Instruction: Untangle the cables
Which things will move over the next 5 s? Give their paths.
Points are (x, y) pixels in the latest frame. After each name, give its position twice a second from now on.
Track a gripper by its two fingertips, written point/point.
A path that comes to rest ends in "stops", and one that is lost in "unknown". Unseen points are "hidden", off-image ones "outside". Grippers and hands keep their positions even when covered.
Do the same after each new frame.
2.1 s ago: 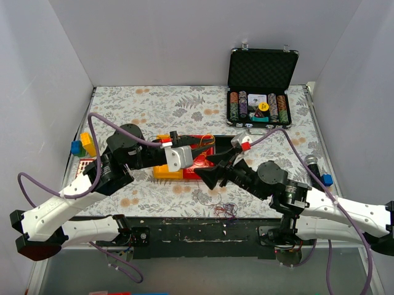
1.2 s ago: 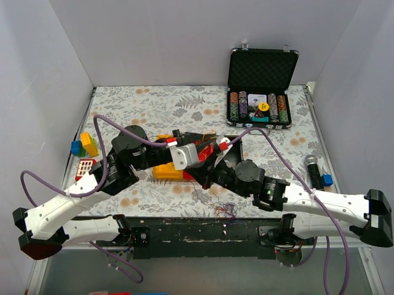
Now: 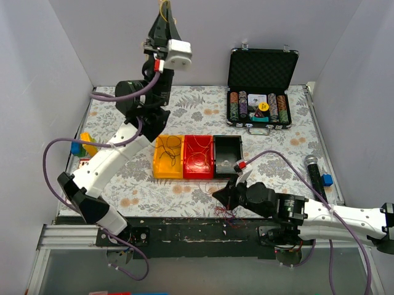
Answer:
yellow cable: (169, 22) (190, 89) (198, 128) (201, 152) (199, 158) (198, 161) stops
red cable: (220, 200) (226, 172) (237, 166) (241, 166) (242, 168) (242, 170) (242, 170) (239, 166) (231, 160) stops
robot's left gripper: (168, 0)/(170, 1) (194, 68)/(195, 70) (208, 115)/(209, 117) (210, 143)/(211, 144) (210, 134)/(211, 135) (205, 140)/(206, 140) (195, 145)/(209, 148) (191, 121)/(212, 128) (179, 108)/(202, 117) (176, 102)/(200, 110) (176, 103)/(201, 111)
robot's right gripper: (213, 193)/(213, 193) (209, 163)/(209, 163) (219, 152)/(219, 152) (228, 151)/(228, 151) (229, 155)/(229, 155) (231, 155)/(231, 155) (230, 157)/(230, 157) (229, 147)/(229, 147) (222, 146)/(222, 146) (221, 146)/(221, 146) (223, 149)/(226, 149)

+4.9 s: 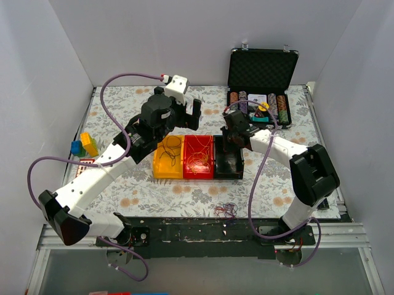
robot's left gripper: (176, 103)/(200, 111) (177, 101)/(201, 110) (180, 100)/(204, 110) (188, 106)/(210, 118) stops
robot's right gripper: (224, 149)/(225, 149) (217, 140)/(230, 139) (234, 168)/(248, 167) (237, 174)/(252, 170) (237, 169)/(242, 166) (234, 172)/(245, 168) (237, 175)/(244, 173) (238, 175)/(238, 175) (229, 160)/(231, 159) (233, 175)/(247, 171) (231, 174)/(240, 171)

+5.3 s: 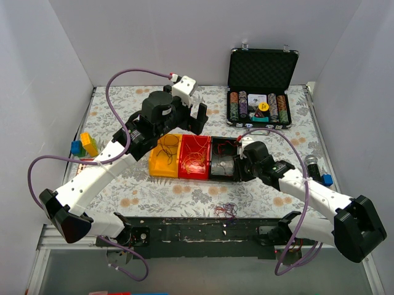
robot's right gripper: (234, 175)/(238, 174) (236, 180)/(238, 179) (234, 181)/(239, 180) (232, 175)/(245, 174) (234, 176)/(241, 180) (237, 171)/(240, 174) (238, 172)/(238, 172) (239, 167)/(240, 169) (240, 165)/(245, 174) (240, 165)/(243, 172) (242, 163)/(242, 163)

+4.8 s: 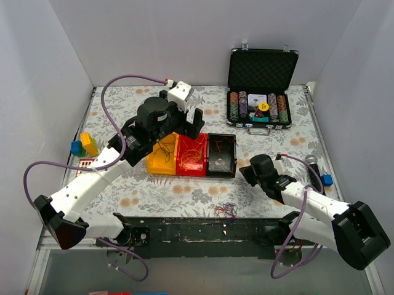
robot's left gripper: (182, 109)/(204, 122) (181, 109)/(203, 121) (180, 108)/(203, 121) (169, 108)/(193, 116) (164, 113)/(186, 118) (154, 113)/(176, 115) (154, 111)/(175, 114) (148, 111)/(170, 113) (146, 114)/(168, 116) stops
robot's right gripper: (241, 169)/(241, 169) (238, 147)/(238, 147) (219, 142)/(219, 142) (222, 156)/(222, 156) (210, 145)/(222, 144) (197, 136)/(210, 133) (194, 139)/(204, 136) (190, 143)/(197, 140) (192, 141)/(192, 141) (186, 161)/(186, 161) (185, 164)/(185, 164)

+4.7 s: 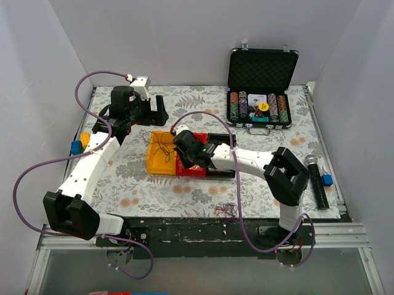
red cable: (224, 210) (224, 210) (224, 210) (224, 210) (224, 210) (224, 210) (213, 204) (201, 198) (198, 199) (193, 201) (189, 199)
purple cable: (230, 210) (230, 210) (230, 210) (230, 210) (230, 210) (230, 210) (218, 205) (205, 200) (202, 201) (196, 202) (192, 200)
robot's left gripper: (147, 114)/(168, 116) (148, 114)/(169, 116) (147, 114)/(168, 116) (146, 123)/(167, 125) (147, 131)/(165, 135) (160, 135)/(176, 148) (174, 143)/(187, 161) (171, 149)/(184, 167) (176, 169)/(182, 190) (184, 179)/(185, 201) (189, 186)/(189, 200)
robot's right gripper: (185, 161)/(185, 161) (185, 167)/(185, 167) (179, 140)/(191, 135) (190, 144)/(197, 141) (206, 157)/(216, 155) (221, 200)/(233, 197) (222, 205)/(222, 205) (194, 182)/(194, 182) (202, 193)/(202, 193) (195, 192)/(195, 192) (189, 190)/(189, 190)

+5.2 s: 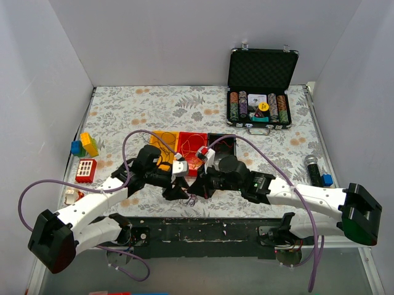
red cable: (188, 198) (185, 199) (189, 189) (191, 185) (192, 181) (195, 166) (194, 121) (203, 120) (218, 149) (220, 160) (220, 161)
purple cable: (191, 199) (189, 200) (194, 192) (195, 188) (196, 185) (202, 179) (212, 199) (218, 203) (224, 200) (225, 198) (208, 182)
robot's left gripper: (189, 188)/(189, 197) (189, 190)/(189, 191) (191, 182)/(192, 183) (194, 176)/(194, 177) (194, 174)/(194, 174) (195, 160)/(196, 161) (191, 107)/(191, 108) (204, 111)/(205, 112) (223, 144)/(224, 145) (221, 140)/(230, 153) (189, 122)/(206, 140)
robot's right gripper: (187, 190)/(187, 190) (188, 190)/(191, 186) (202, 199)/(213, 190) (198, 196)/(207, 187) (194, 191)/(197, 188) (203, 193)/(203, 193) (218, 210)/(218, 210) (219, 200)/(219, 200) (225, 200)/(225, 200) (225, 200)/(225, 200) (207, 180)/(207, 180)

